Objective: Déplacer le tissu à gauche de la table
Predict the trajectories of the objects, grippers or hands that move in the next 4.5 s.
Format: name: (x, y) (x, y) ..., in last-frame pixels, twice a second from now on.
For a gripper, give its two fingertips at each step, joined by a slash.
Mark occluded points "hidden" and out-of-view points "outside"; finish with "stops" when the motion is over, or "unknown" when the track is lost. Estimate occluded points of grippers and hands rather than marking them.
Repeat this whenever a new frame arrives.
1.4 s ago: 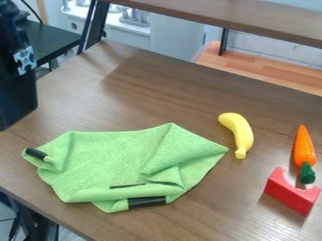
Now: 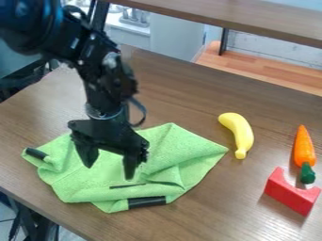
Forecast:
green cloth: (126, 166) (127, 165) (127, 164) (131, 151) (137, 131) (138, 128) (132, 150) (125, 171) (142, 149) (148, 130)
yellow toy banana: (240, 133) (240, 133) (240, 133) (241, 133) (242, 133) (242, 132) (242, 132) (242, 133) (245, 131) (249, 127)
black robot gripper: (89, 167)/(129, 179) (92, 167)/(130, 177) (95, 166)/(130, 175) (101, 155)/(136, 161) (111, 136)/(145, 139) (113, 133)/(146, 135) (102, 154)/(136, 159) (90, 172)/(125, 181) (113, 153)/(148, 158) (122, 135)/(156, 138)

